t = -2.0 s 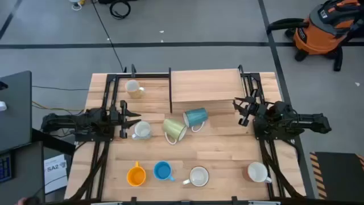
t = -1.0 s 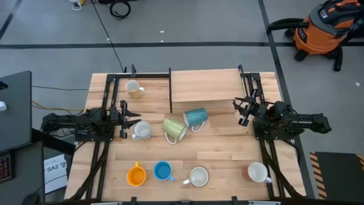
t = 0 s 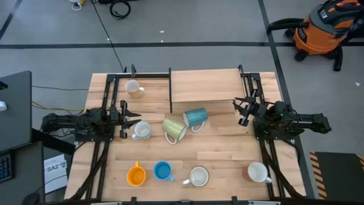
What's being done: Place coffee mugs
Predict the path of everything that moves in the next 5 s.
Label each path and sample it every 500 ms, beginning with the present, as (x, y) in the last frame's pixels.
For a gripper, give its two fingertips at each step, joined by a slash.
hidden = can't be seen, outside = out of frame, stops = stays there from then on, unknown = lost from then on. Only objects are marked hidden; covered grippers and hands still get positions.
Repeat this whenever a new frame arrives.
robot's right gripper: (232, 102)/(234, 97) (232, 102)/(234, 97) (239, 100)/(239, 96) (232, 96)/(232, 90) (212, 120)/(210, 110) (202, 147)/(200, 137) (199, 148)/(199, 139) (197, 142)/(198, 134) (194, 136)/(196, 128) (192, 137)/(193, 129) (191, 137)/(192, 131)

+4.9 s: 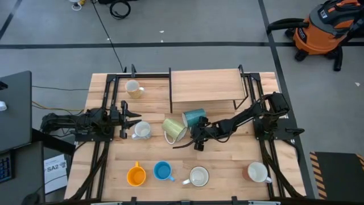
teal mug with white handle: (194, 118) (192, 121) (190, 122) (188, 124) (188, 117) (185, 106) (186, 84) (184, 75) (182, 66) (180, 60) (179, 64)
robot's right gripper: (191, 137)/(193, 131) (192, 136)/(192, 133) (192, 135)/(193, 133) (192, 135)/(193, 133) (194, 130)/(194, 129) (191, 120)/(191, 118) (191, 99)/(190, 97) (195, 83)/(195, 81) (198, 70)/(198, 69) (183, 70)/(182, 69) (183, 74)/(183, 73)

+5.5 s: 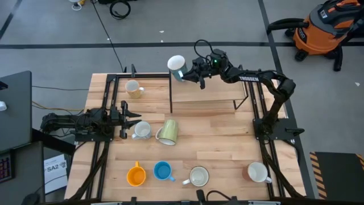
robot's right gripper: (181, 77)/(181, 76) (180, 80)/(180, 79) (180, 79)/(180, 79) (181, 80)/(180, 78) (181, 81)/(180, 78) (181, 76)/(181, 74) (181, 77)/(181, 74) (183, 80)/(182, 77) (190, 81)/(187, 78) (193, 97)/(188, 93) (188, 122)/(183, 117)

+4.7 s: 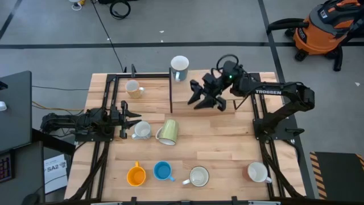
light green mug with white handle: (168, 132) (168, 132) (168, 132) (168, 132) (168, 132) (168, 132) (169, 132) (169, 131) (169, 130) (171, 131) (176, 141)
robot's left gripper: (142, 116)/(142, 120) (139, 114)/(139, 118) (142, 115)/(141, 119) (158, 122)/(157, 129) (167, 132)/(165, 142) (169, 136)/(168, 145) (168, 133)/(167, 142) (168, 129)/(167, 136) (167, 128)/(167, 132) (169, 128)/(169, 130) (173, 132)/(173, 133)
robot's right gripper: (193, 108)/(188, 104) (185, 130)/(181, 124) (187, 131)/(187, 124) stops

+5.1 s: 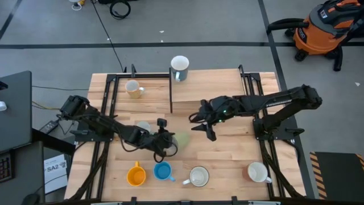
light green mug with white handle: (177, 143) (184, 135) (187, 113) (182, 94) (180, 93) stops
robot's left gripper: (175, 134)/(175, 135) (181, 126)/(181, 128) (182, 101)/(182, 103) (176, 83)/(176, 84) (173, 84)/(173, 85) (173, 86)/(174, 87) (173, 85)/(173, 86) (173, 85)/(174, 86) (173, 84)/(175, 86) stops
robot's right gripper: (192, 130)/(191, 123) (201, 124)/(200, 117) (201, 117)/(201, 110) (199, 105)/(201, 98) (192, 98)/(194, 92) stops

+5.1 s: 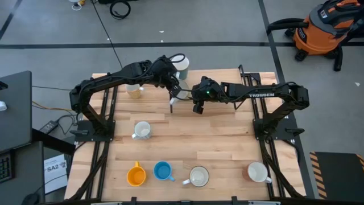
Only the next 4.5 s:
robot's left gripper: (175, 82)/(177, 84) (174, 81)/(177, 84) (176, 79)/(179, 81) (176, 78)/(179, 81) (175, 76)/(179, 80) (173, 74)/(178, 79) (162, 85)/(165, 92) (162, 115)/(162, 123) (163, 124)/(163, 132) (163, 124)/(163, 132)
robot's right gripper: (189, 98)/(191, 92) (189, 97)/(191, 91) (188, 95)/(190, 89) (188, 95)/(190, 89) (188, 95)/(190, 89) (191, 94)/(193, 88) (194, 100)/(196, 93) (198, 128)/(197, 121) (206, 151)/(204, 145) (203, 160)/(203, 154)

